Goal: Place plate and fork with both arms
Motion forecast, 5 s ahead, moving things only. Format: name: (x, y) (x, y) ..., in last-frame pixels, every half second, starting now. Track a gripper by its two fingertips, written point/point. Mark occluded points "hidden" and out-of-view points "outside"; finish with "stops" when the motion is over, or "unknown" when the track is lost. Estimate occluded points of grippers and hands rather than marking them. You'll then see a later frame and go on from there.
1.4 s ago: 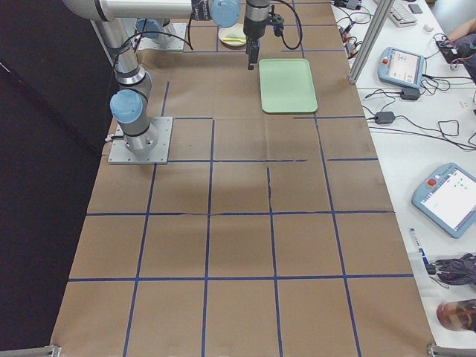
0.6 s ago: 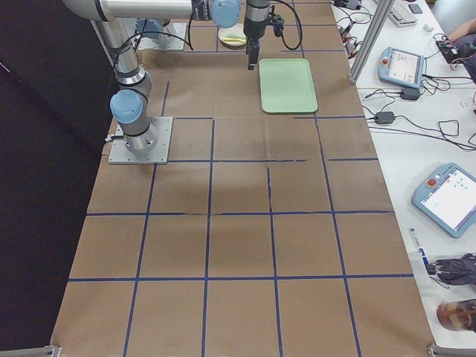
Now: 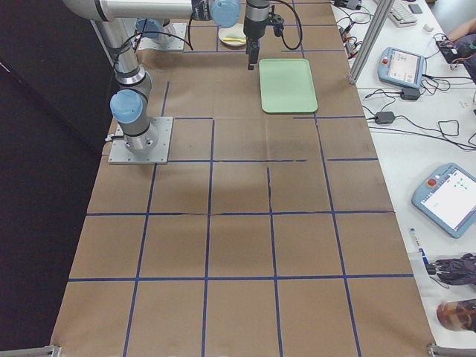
white round plate: (234, 35) (234, 35) (234, 35) (234, 35) (234, 35) (234, 35) (234, 35) (235, 35) (236, 36) (237, 37) (248, 44)
yellow fork: (235, 39) (235, 39) (235, 39) (235, 39) (235, 39) (235, 39) (235, 39) (236, 40) (236, 40) (238, 41) (249, 49)
pale green spoon: (236, 36) (236, 36) (236, 36) (236, 36) (236, 36) (236, 36) (236, 36) (236, 36) (237, 37) (238, 38) (250, 45)
robot's left gripper: outside outside/(236, 0) outside/(233, 5) (235, 4)/(234, 11) (233, 10)/(232, 17) (234, 17)/(233, 24) (234, 20)/(233, 26) (233, 23)/(233, 27) (233, 25)/(233, 26) (235, 23)/(235, 23) (240, 29)/(240, 29)

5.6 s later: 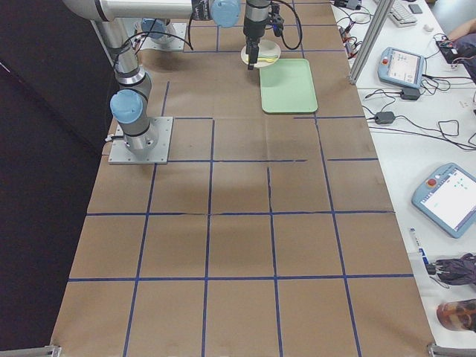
white round plate: (261, 54) (270, 61) (279, 69) (288, 77) stops
yellow fork: (262, 59) (271, 67) (280, 75) (289, 83) stops
pale green spoon: (263, 55) (272, 63) (281, 70) (290, 78) stops
robot's left gripper: (256, 41)/(256, 42) (274, 57)/(274, 57) (282, 62)/(282, 62) (285, 64)/(285, 64) (283, 65)/(283, 66) (282, 62)/(283, 65) (275, 32)/(277, 40) outside/(252, 6) outside outside outside
robot's right gripper: (248, 55)/(250, 69) (248, 55)/(250, 69) (248, 55)/(250, 69) (248, 55)/(250, 69) (248, 55)/(250, 69) (248, 55)/(250, 70) (248, 56)/(250, 70) (248, 56)/(250, 71) (255, 55)/(257, 69) (265, 52)/(267, 66) (280, 44)/(281, 56)

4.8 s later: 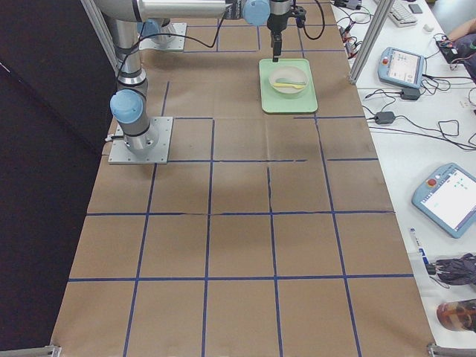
robot's left gripper: outside outside outside outside outside outside/(222, 4) outside/(212, 4) outside/(210, 5) outside/(210, 3) outside/(212, 3) outside/(221, 6)
robot's right gripper: (274, 48)/(275, 61) (284, 43)/(285, 55) (285, 54)/(286, 64) (283, 67)/(284, 75) (284, 75)/(285, 82) (286, 81)/(287, 87) (287, 83)/(287, 89) (287, 83)/(287, 90) (287, 85)/(287, 91) (288, 87)/(288, 88) (289, 85)/(289, 86)

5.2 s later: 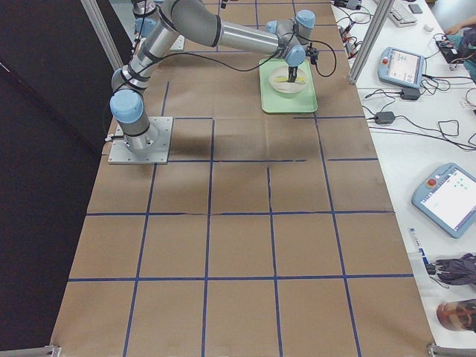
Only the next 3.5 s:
yellow fork: (290, 80) (292, 81) (294, 84) (291, 94) (289, 104) stops
robot's left gripper: outside/(222, 8) (222, 4)/(221, 13) (221, 5)/(219, 14) stops
robot's right gripper: (289, 82)/(289, 83) (288, 76)/(288, 77) (293, 87)/(293, 89) (290, 100)/(290, 101) (291, 99)/(292, 105) (294, 88)/(295, 101) (286, 73)/(289, 87) (267, 60)/(268, 75)

